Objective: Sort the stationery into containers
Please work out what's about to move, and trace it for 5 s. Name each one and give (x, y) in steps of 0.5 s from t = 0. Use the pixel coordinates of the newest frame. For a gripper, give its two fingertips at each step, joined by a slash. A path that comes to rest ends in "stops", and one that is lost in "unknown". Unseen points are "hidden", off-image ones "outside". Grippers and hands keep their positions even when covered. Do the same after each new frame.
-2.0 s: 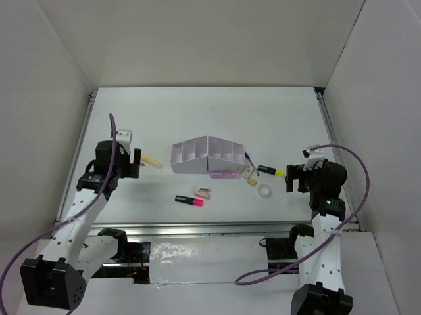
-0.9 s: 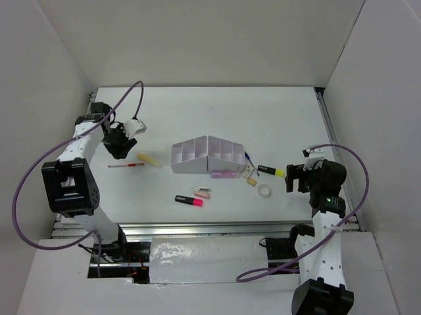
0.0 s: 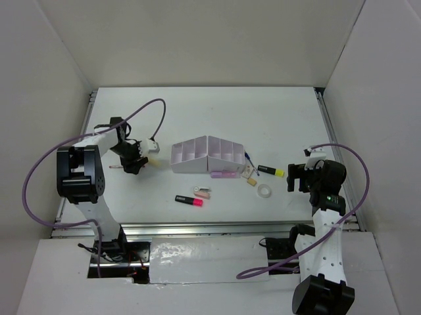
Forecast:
red pen: (127, 166) (128, 171) (130, 143) (171, 137) (193, 132) (197, 132) (200, 145) stops
robot's left gripper: (136, 164)/(138, 173) (139, 169)/(139, 170) (142, 138)/(143, 141) (185, 139)/(186, 141) (194, 122)/(195, 123) (197, 122)/(198, 123) (198, 126)/(201, 129) (191, 115)/(198, 122) (173, 113)/(181, 119) (166, 112)/(175, 118) (162, 111)/(171, 116)
robot's right gripper: (288, 178)/(310, 176) (291, 171)/(314, 168) (290, 170)/(313, 166) (290, 166)/(312, 164) (292, 161)/(315, 159) (292, 161)/(314, 159) (277, 161)/(296, 154) (262, 159)/(275, 154) (250, 159)/(262, 155) (249, 160)/(260, 157) (255, 160)/(260, 158)

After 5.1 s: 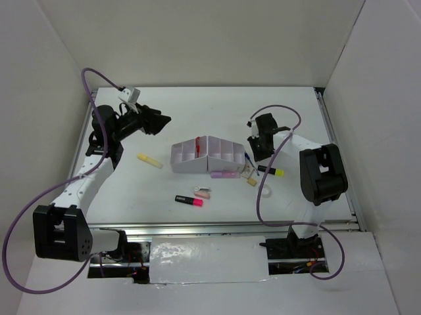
blue pen: (252, 163) (252, 163) (252, 163) (252, 163) (252, 163) hidden (243, 139) (222, 130) (209, 142) (204, 142) (195, 130)
robot's left gripper: (161, 112)/(170, 117) (156, 115)/(166, 119) (153, 116)/(162, 120) (153, 118)/(163, 122) (153, 118)/(163, 122) (153, 118)/(163, 123) (157, 119)/(165, 124) (174, 119)/(181, 130) (192, 127)/(198, 136) (201, 129)/(202, 131) (196, 117)/(196, 118)
robot's right gripper: (256, 160)/(259, 159) (256, 158)/(256, 158) (258, 179)/(260, 179) (255, 176)/(261, 175) (257, 173)/(261, 172) (259, 172)/(260, 171) (258, 147)/(259, 146) (228, 151)/(229, 151) (218, 159)/(218, 158) (218, 158)/(218, 157) (228, 155)/(241, 139)

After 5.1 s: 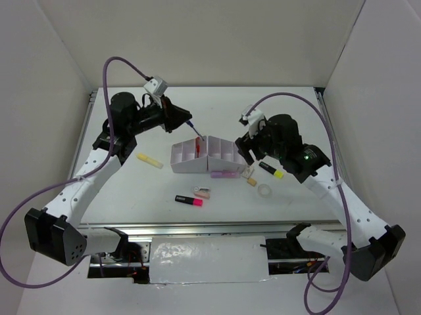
blue pen: (193, 128) (191, 132) (198, 139) (203, 145) stops
pale yellow highlighter: (150, 160) (150, 160) (150, 160) (150, 160) (150, 160) (150, 160) (150, 161) (148, 164) (146, 145) (165, 150) (191, 174)
robot's left gripper: (191, 114)/(192, 115) (192, 119)/(193, 120) (200, 125)/(203, 127) (189, 121)/(198, 129) (142, 127)/(147, 139) (147, 145)/(146, 159) (155, 154)/(153, 167) (153, 163)/(152, 168) (143, 145)/(143, 151) (183, 161)/(179, 164) (197, 180)/(192, 181)
robot's right gripper: (238, 151)/(252, 137) (258, 147)/(273, 138) (260, 150)/(276, 142) (259, 151)/(275, 143) (258, 151)/(274, 143) (257, 152)/(273, 144) (258, 152)/(273, 145) (258, 152)/(273, 145) (251, 138)/(266, 131) (233, 136)/(244, 125) (207, 147)/(217, 141)

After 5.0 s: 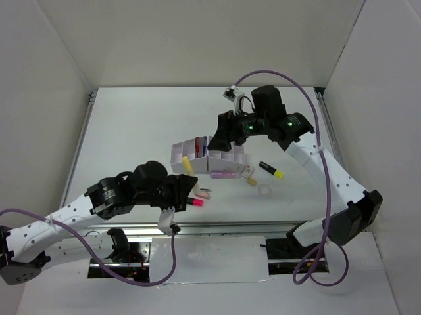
pale yellow highlighter: (191, 174) (193, 175) (195, 175) (196, 174) (199, 164) (207, 153) (212, 145) (216, 144) (215, 151) (215, 155) (214, 156)
robot's left gripper: (197, 179)/(192, 181) (200, 180)/(195, 182) (201, 180)/(196, 182) (201, 182)/(196, 183) (208, 178)/(190, 182) (179, 126)/(184, 152) (149, 115)/(167, 131) (155, 123)/(171, 140) (161, 134)/(173, 151) (186, 175)/(193, 189) (199, 188)/(203, 197)
robot's right gripper: (208, 147)/(218, 140) (195, 161)/(204, 154) (190, 166)/(200, 159) (190, 164)/(192, 163) (194, 157)/(197, 156) (237, 119)/(241, 119) (222, 118)/(226, 118) (216, 128)/(222, 128) (224, 126)/(230, 124) (248, 157)/(248, 157) (262, 160)/(262, 160)

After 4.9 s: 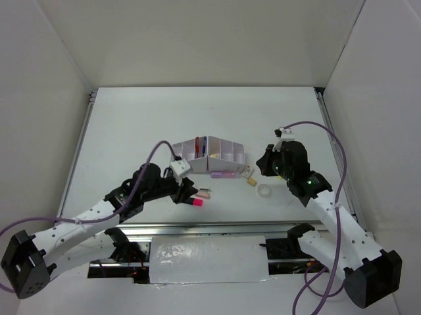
purple highlighter: (225, 175) (225, 175) (225, 175) (225, 175) (225, 175) (225, 175) (225, 175) (235, 175) (247, 176) stops
small white staple box: (247, 171) (247, 171) (247, 171) (247, 171) (247, 171) (247, 171) (247, 171) (253, 171) (258, 169) (258, 169) hidden
robot's left gripper: (194, 184)/(198, 190) (204, 186)/(207, 201) (218, 176)/(223, 197) (213, 175)/(229, 189) (209, 177)/(226, 186) (206, 177)/(223, 183) (211, 176)/(228, 183) (220, 176)/(237, 183) (236, 175)/(253, 185) (241, 174)/(255, 189) (180, 120)/(195, 132)
robot's right gripper: (258, 162)/(258, 162) (272, 157)/(272, 157) (275, 154)/(275, 154) (276, 152)/(276, 152) (278, 153)/(278, 153) (279, 152)/(279, 152) (280, 152)/(280, 152) (282, 153)/(282, 153) (286, 159)/(286, 159) (279, 159)/(280, 158) (254, 173)/(257, 170)

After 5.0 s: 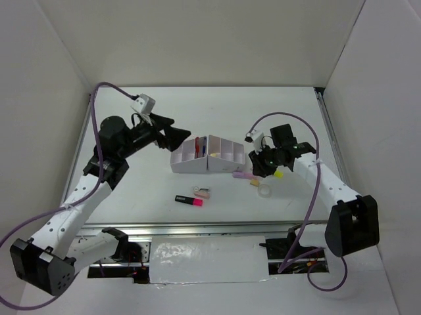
purple highlighter: (247, 176) (247, 176) (247, 176) (247, 176) (247, 176) (248, 177) (247, 177) (242, 177) (233, 166) (223, 159) (222, 159)
robot's left gripper: (175, 121)/(190, 131) (163, 129)/(176, 135) (165, 128)/(177, 134) (164, 127)/(176, 133) (164, 128)/(176, 133) (164, 128)/(177, 133) (163, 128)/(176, 133) (163, 130)/(175, 135) (185, 146)/(194, 154) (200, 157)/(210, 160) (204, 156)/(213, 158)
robot's right gripper: (254, 173)/(256, 170) (247, 178)/(252, 174) (247, 174)/(252, 168) (248, 176)/(250, 173) (248, 178)/(252, 174) (248, 182)/(253, 176) (249, 181)/(252, 178) (246, 182)/(248, 178) (229, 165)/(232, 161) (223, 164)/(225, 159) (221, 164)/(223, 159)

